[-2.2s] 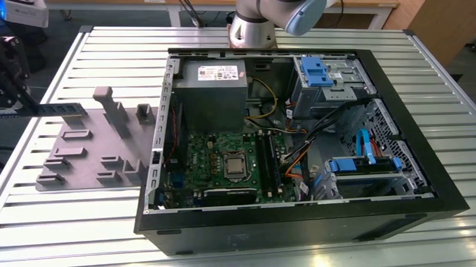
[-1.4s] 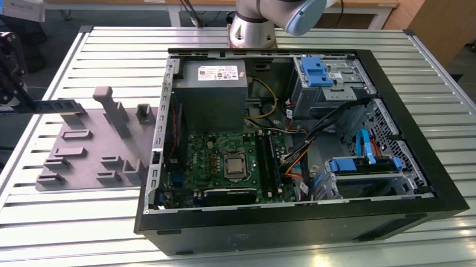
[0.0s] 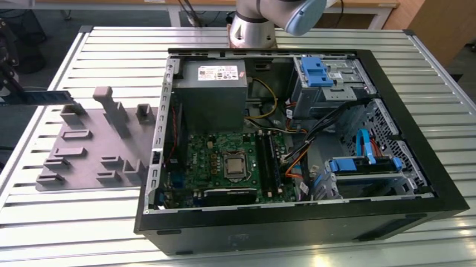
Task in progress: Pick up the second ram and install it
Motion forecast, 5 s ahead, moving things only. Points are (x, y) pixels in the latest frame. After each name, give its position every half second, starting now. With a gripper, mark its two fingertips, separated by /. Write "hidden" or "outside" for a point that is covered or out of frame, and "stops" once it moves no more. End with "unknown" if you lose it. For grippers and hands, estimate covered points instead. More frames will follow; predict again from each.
blue RAM stick: (20, 98) (15, 94) (11, 89) (8, 85) (6, 82) (3, 78) (2, 77) (4, 77) (6, 77) stops
gripper: (26, 104)/(25, 106) (23, 100)/(22, 102) (19, 96)/(18, 98) (15, 91)/(13, 93) (10, 86)/(9, 88) (10, 86)/(8, 88) (10, 86)/(9, 87) (12, 86)/(11, 88) (14, 86)/(13, 88) stops

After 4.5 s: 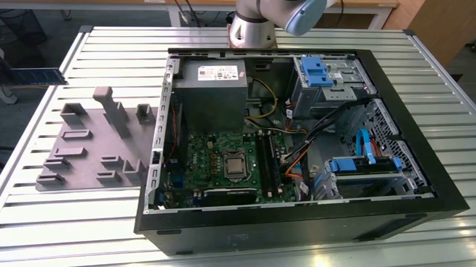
blue RAM stick: (7, 77) (9, 77) (10, 77) (13, 77) (15, 77) (16, 77) (17, 77) (18, 77) (20, 77) (22, 77) (26, 77)
gripper: (14, 86)/(13, 88) (16, 86)/(15, 88) (19, 86)/(18, 87) (21, 86)/(20, 87) (23, 86)/(21, 87) (24, 86)/(22, 87) (24, 86)/(23, 87) (25, 85)/(24, 87) (27, 85)/(26, 87) (29, 85)/(28, 87) (33, 85)/(32, 87)

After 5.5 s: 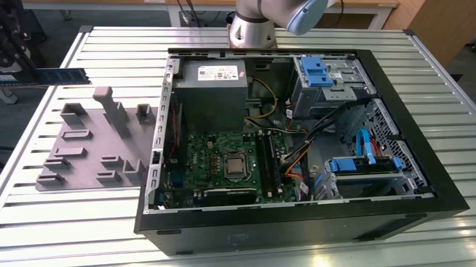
blue RAM stick: (32, 77) (39, 77) (46, 77) (52, 77) (56, 77) (60, 77) (65, 77) (69, 77) (73, 77) (78, 77) (82, 76)
gripper: (38, 85)/(37, 87) (45, 85)/(44, 87) (52, 85)/(51, 87) (57, 85)/(56, 87) (62, 85)/(61, 87) (66, 85)/(65, 87) (70, 85)/(69, 87) (73, 85)/(72, 87) (77, 85)/(76, 87) (81, 85)/(80, 87) (86, 85)/(85, 87)

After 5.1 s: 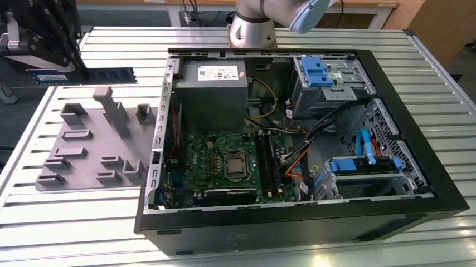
blue RAM stick: (83, 76) (90, 76) (95, 76) (100, 76) (105, 76) (109, 76) (114, 76) (119, 76) (123, 76) (128, 76) (133, 76)
gripper: (87, 85)/(86, 87) (92, 85)/(91, 87) (97, 85)/(96, 87) (102, 85)/(101, 87) (106, 85)/(106, 87) (111, 85)/(110, 86) (115, 85)/(114, 86) (119, 85)/(118, 86) (123, 84)/(123, 86) (128, 84)/(128, 86) (133, 84)/(132, 86)

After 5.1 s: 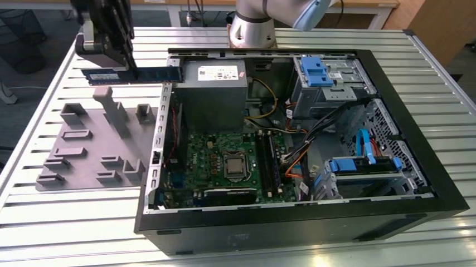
blue RAM stick: (134, 76) (139, 76) (144, 76) (148, 76) (153, 76) (158, 75) (162, 75) (163, 75) (163, 75) (165, 75) (171, 75)
gripper: (134, 84)/(133, 86) (138, 84)/(138, 86) (143, 84)/(142, 86) (147, 84)/(147, 86) (152, 84)/(151, 86) (156, 84)/(156, 86) (160, 84)/(160, 86) (161, 84)/(161, 86) (161, 84)/(161, 86) (164, 84)/(163, 86) (169, 84)/(169, 86)

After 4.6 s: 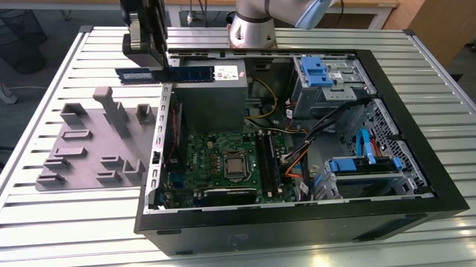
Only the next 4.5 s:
blue RAM stick: (167, 75) (172, 75) (177, 75) (182, 75) (187, 75) (192, 75) (197, 75) (202, 75) (207, 75) (211, 74)
gripper: (165, 84)/(164, 86) (170, 84)/(170, 86) (175, 84)/(175, 86) (180, 84)/(179, 86) (184, 84)/(184, 86) (190, 84)/(189, 86) (195, 84)/(195, 86) (200, 84)/(200, 85) (204, 84)/(204, 85) (208, 84)/(208, 85)

